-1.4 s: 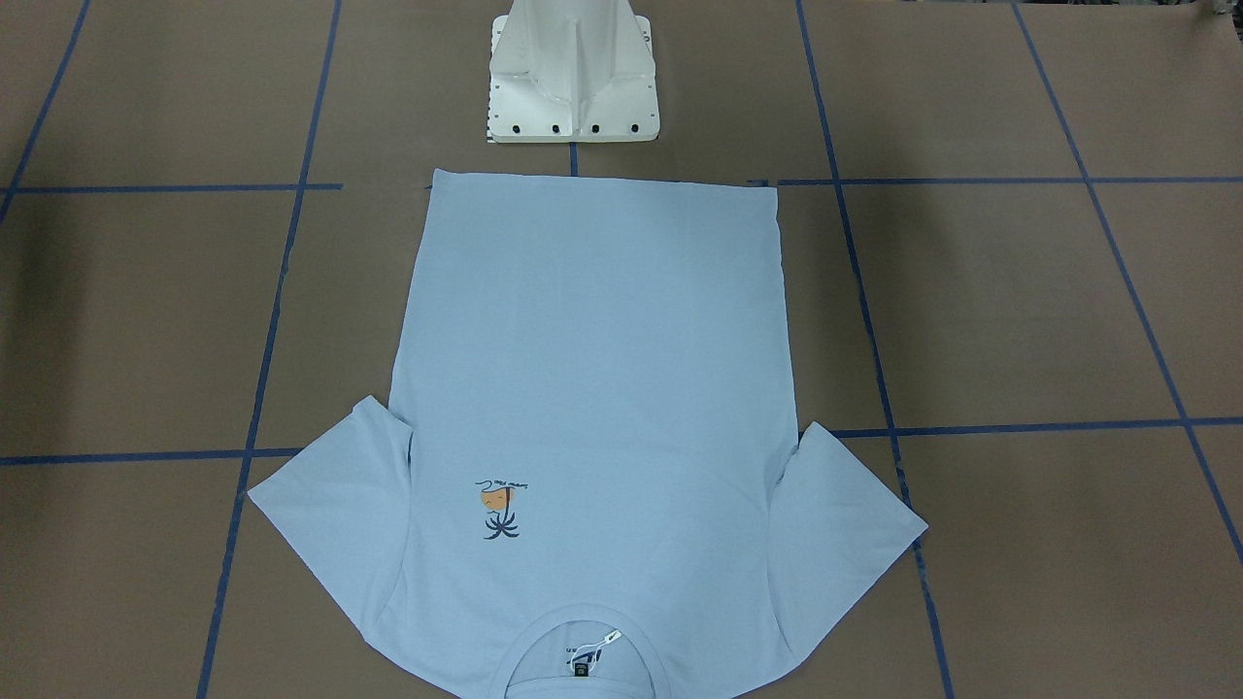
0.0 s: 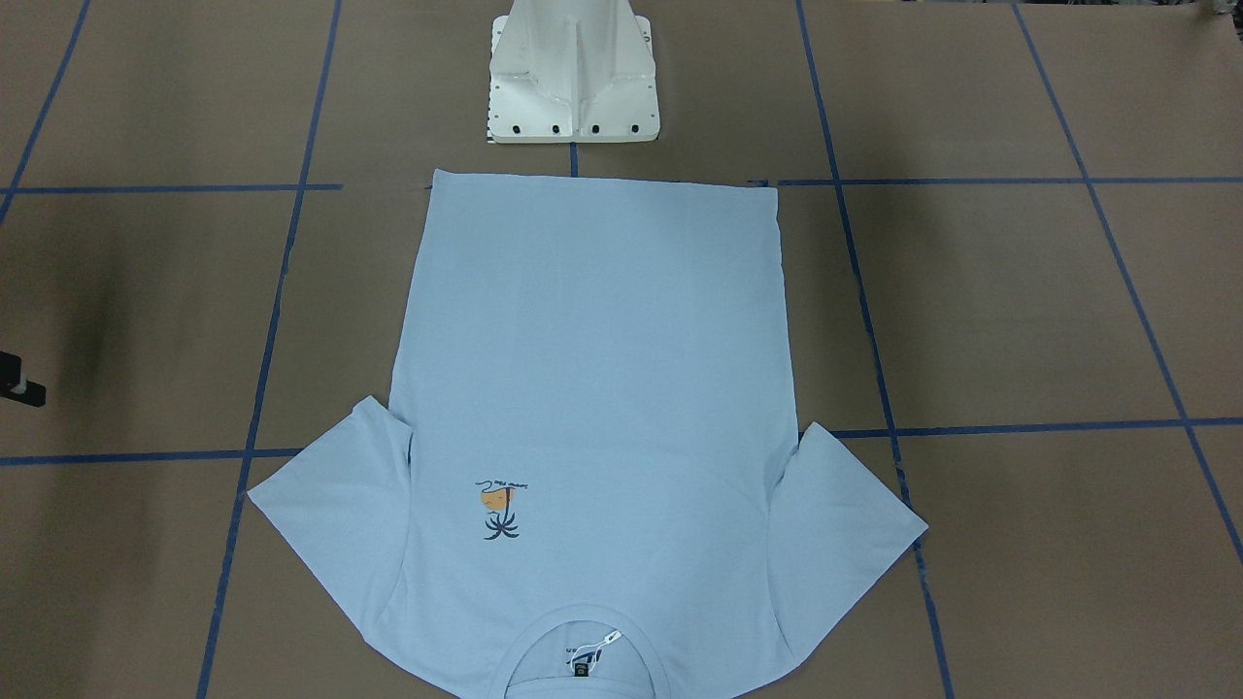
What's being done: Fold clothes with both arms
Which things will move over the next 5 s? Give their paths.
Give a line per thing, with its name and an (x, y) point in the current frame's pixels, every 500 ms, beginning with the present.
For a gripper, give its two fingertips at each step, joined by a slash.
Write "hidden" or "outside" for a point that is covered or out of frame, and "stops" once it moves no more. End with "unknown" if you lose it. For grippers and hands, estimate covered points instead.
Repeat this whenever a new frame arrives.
robot's left gripper: outside outside outside outside outside outside outside outside outside (1217, 338)/(1150, 317) (1054, 436)/(990, 428)
robot's right gripper: (40, 395)/outside (189, 469)/(115, 485) (256, 490)/(189, 491) (271, 495)/(208, 493) (271, 497)/(233, 495) (264, 498)/(258, 498) (334, 485)/(334, 485) (459, 489)/(458, 489) (517, 501)/(501, 499) (564, 461)/(501, 456) (498, 396)/(428, 396)

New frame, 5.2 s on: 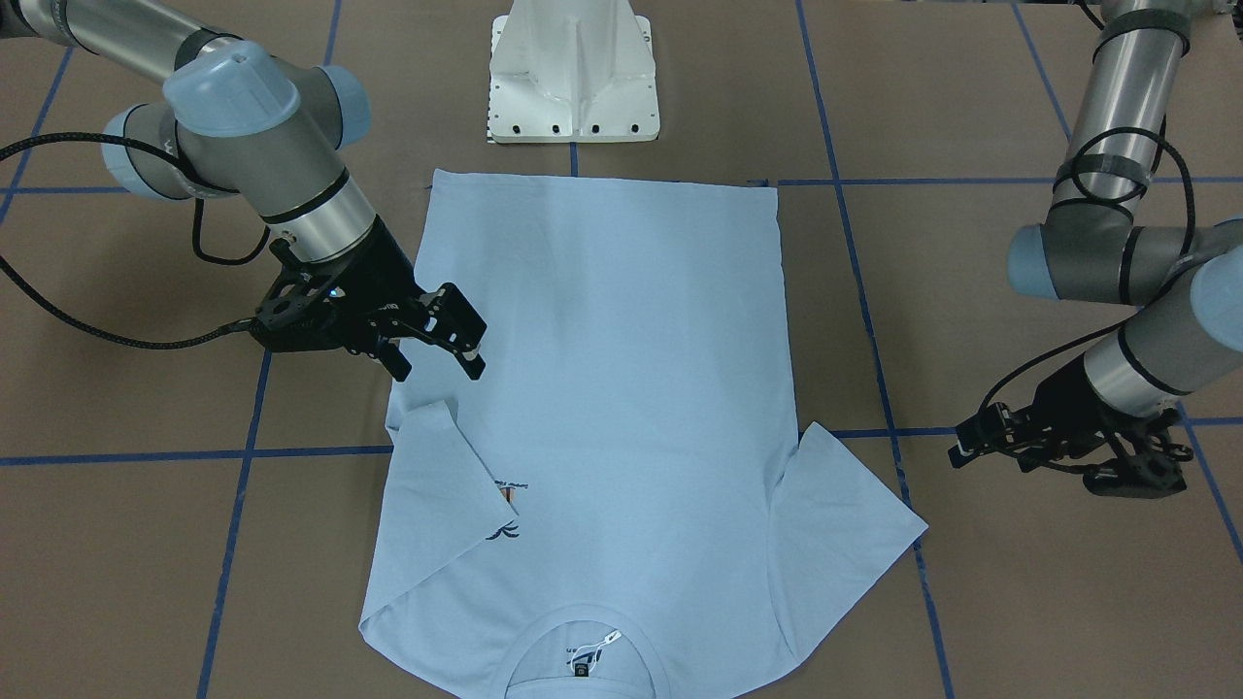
robot's left gripper: (1019, 464)/(956, 459) (966, 508)/(908, 503) (948, 523)/(899, 519) (934, 533)/(896, 529) (902, 538)/(896, 538) (790, 517)/(789, 517) (718, 508)/(717, 508) (709, 527)/(708, 527) (694, 487)/(652, 484) (700, 384)/(656, 375) (715, 315)/(673, 307)
robot's right gripper: (479, 378)/(411, 380) (464, 370)/(397, 373) (463, 371)/(396, 373) (464, 370)/(397, 372) (466, 369)/(399, 372) (468, 368)/(401, 370) (464, 370)/(397, 372) (463, 371)/(396, 373) (493, 348)/(428, 347) (505, 247)/(450, 241) (471, 168)/(424, 159)

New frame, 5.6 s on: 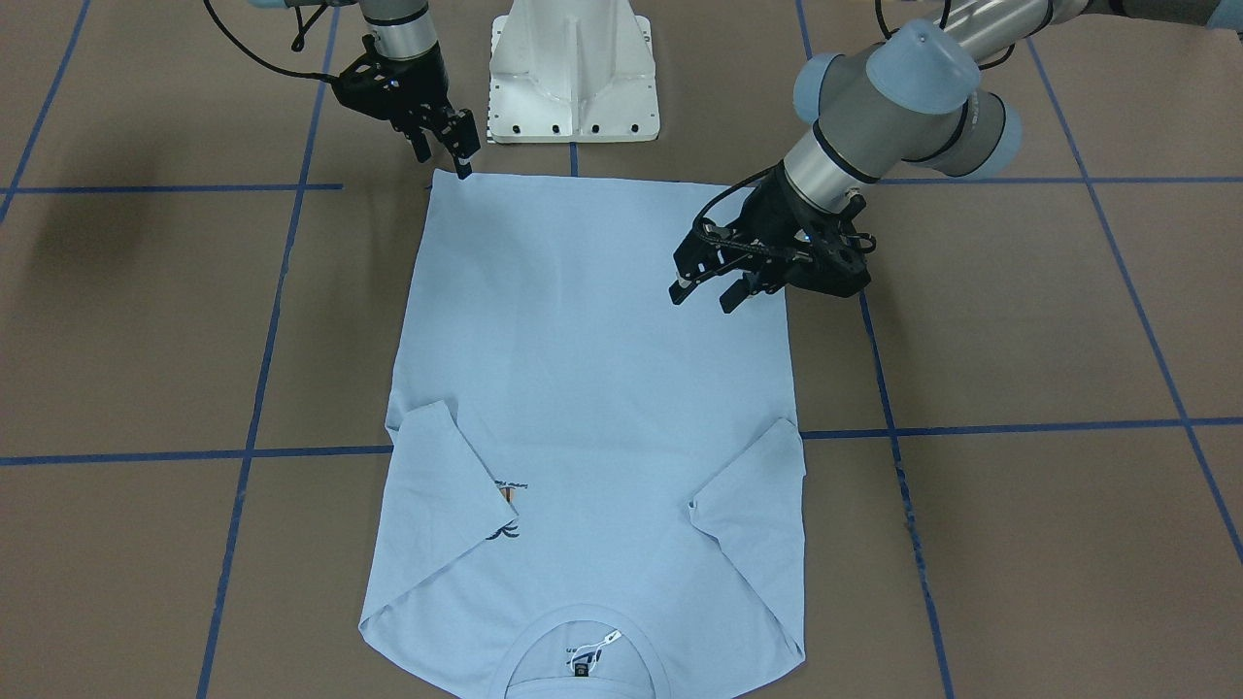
robot's left gripper: (720, 310)/(673, 301) (726, 312)/(679, 303) (728, 312)/(681, 304) (732, 293)/(688, 289) (741, 238)/(699, 243) (763, 213)/(724, 223) (767, 199)/(733, 210) (764, 187)/(732, 198) (765, 183)/(738, 192) (757, 183)/(743, 188) (740, 166)/(740, 166)
robot's right gripper: (466, 178)/(426, 162) (466, 188)/(432, 173) (453, 189)/(437, 182) (448, 178)/(447, 177) (431, 163)/(430, 163) (419, 158)/(418, 157) stops

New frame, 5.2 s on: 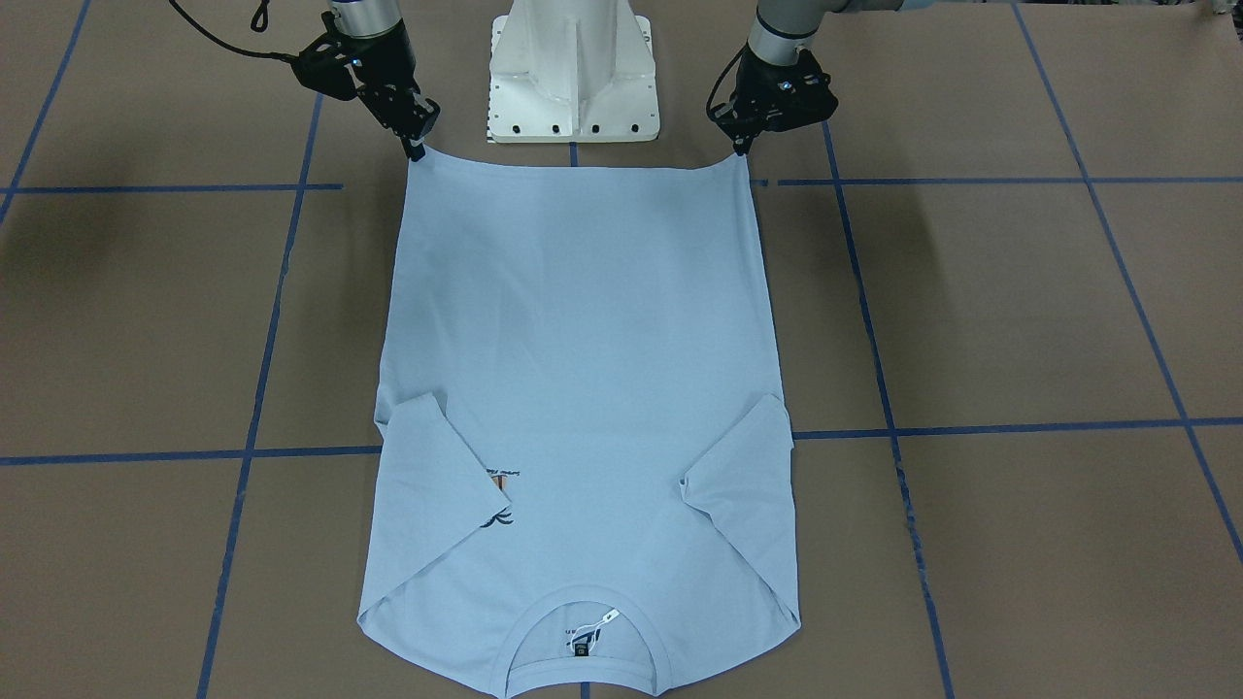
light blue T-shirt: (581, 433) (582, 414) (584, 395) (587, 403) (593, 441) (599, 474) (602, 482) stops
robot's left gripper: (732, 143)/(732, 143) (715, 99)/(714, 99) (716, 128)/(716, 128) (772, 255)/(772, 255) (807, 372)/(807, 372) (840, 477)/(840, 477) (823, 509)/(823, 509) (833, 524)/(832, 524) (840, 527)/(839, 527) (847, 526)/(829, 532) (846, 510)/(809, 517)
robot's right gripper: (417, 160)/(416, 159) (397, 135)/(396, 135) (412, 164)/(411, 164) (406, 297)/(405, 297) (383, 418)/(381, 417) (371, 508)/(369, 508) (371, 531)/(369, 530) (382, 551)/(380, 551) (382, 564)/(380, 563) (398, 568)/(376, 561) (436, 534)/(366, 520)

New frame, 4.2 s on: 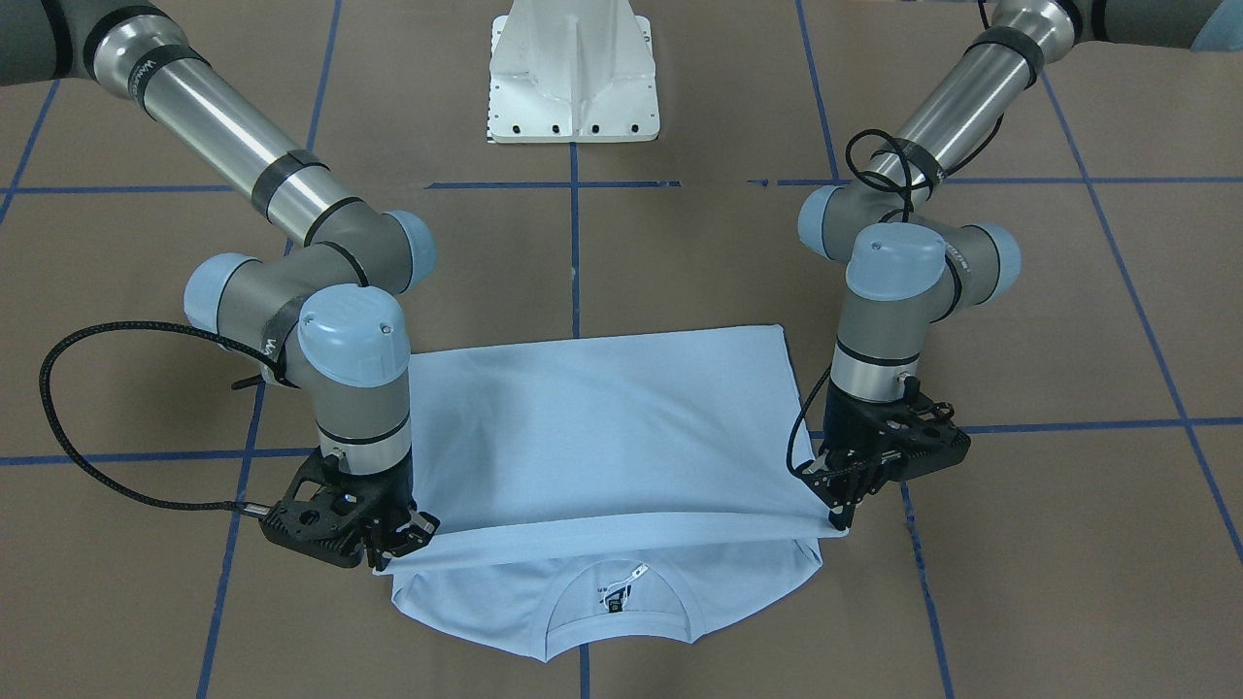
light blue T-shirt: (606, 487) (606, 487) (606, 487) (606, 487) (606, 487) (606, 487) (606, 487) (606, 487) (582, 470) (558, 453) (514, 381)
robot's left gripper: (839, 528)/(838, 528) (856, 523)/(824, 533) (831, 497)/(795, 501) (822, 486)/(777, 487) (829, 481)/(772, 483) (828, 481)/(772, 483) (831, 482)/(774, 484) (833, 483)/(777, 485) (836, 485)/(780, 488) (823, 472)/(766, 471) (791, 396)/(738, 389)
robot's right gripper: (383, 564)/(381, 564) (415, 569)/(368, 554) (442, 474)/(375, 466) (409, 381)/(351, 375) (421, 386)/(376, 374) (415, 384)/(379, 374) (405, 378)/(372, 369) (408, 374)/(378, 366) (397, 369)/(396, 368) (369, 314)/(367, 313) (373, 172)/(371, 172)

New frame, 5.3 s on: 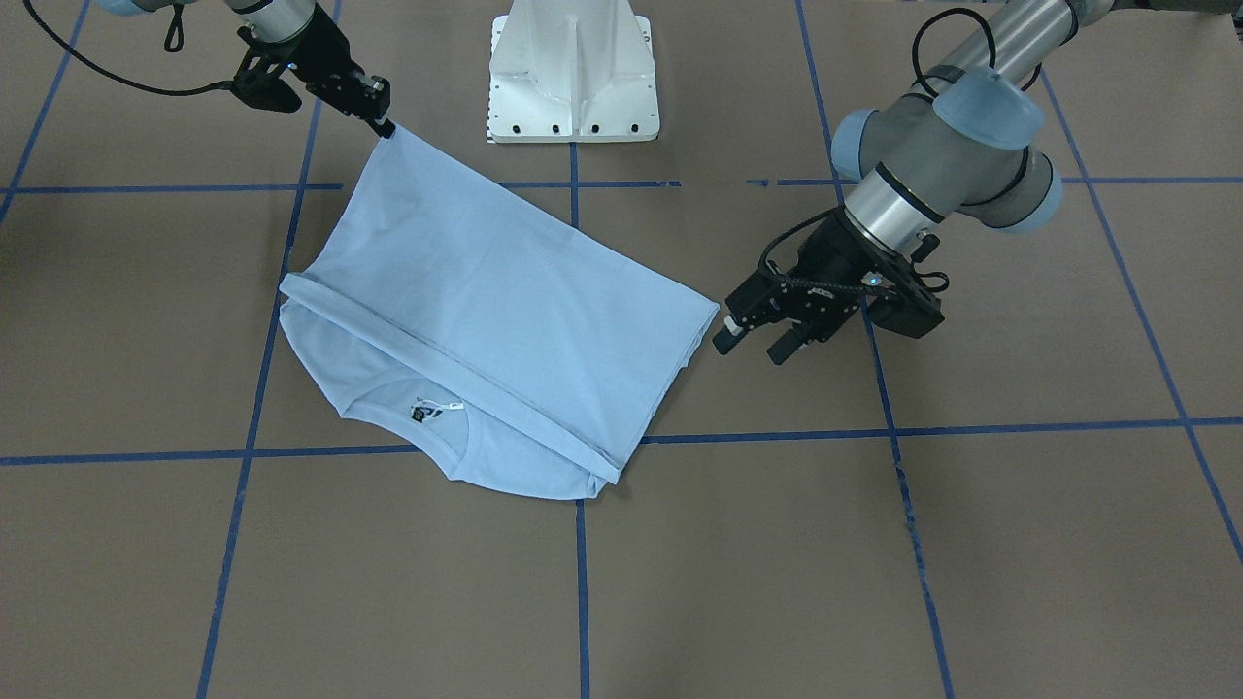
light blue T-shirt: (484, 330) (480, 311) (476, 292) (474, 282) (475, 282) (478, 283) (524, 316) (555, 365) (572, 397) stops
robot's left gripper: (739, 317)/(690, 302) (699, 246)/(654, 241) (679, 241)/(632, 250) (684, 251)/(643, 262) (676, 264)/(654, 271) (671, 279)/(670, 279) (721, 367)/(721, 368) (714, 495)/(713, 495) (721, 540)/(721, 540) (738, 519)/(712, 524) (764, 464)/(731, 467)
robot's right gripper: (403, 107)/(402, 107) (411, 92)/(386, 92) (415, 131)/(367, 132) (453, 173)/(404, 177) (456, 178)/(408, 183) (454, 184)/(406, 188) (472, 188)/(425, 194) (512, 198)/(467, 210) (517, 201)/(471, 213) (515, 211)/(461, 224) (563, 215)/(508, 236)

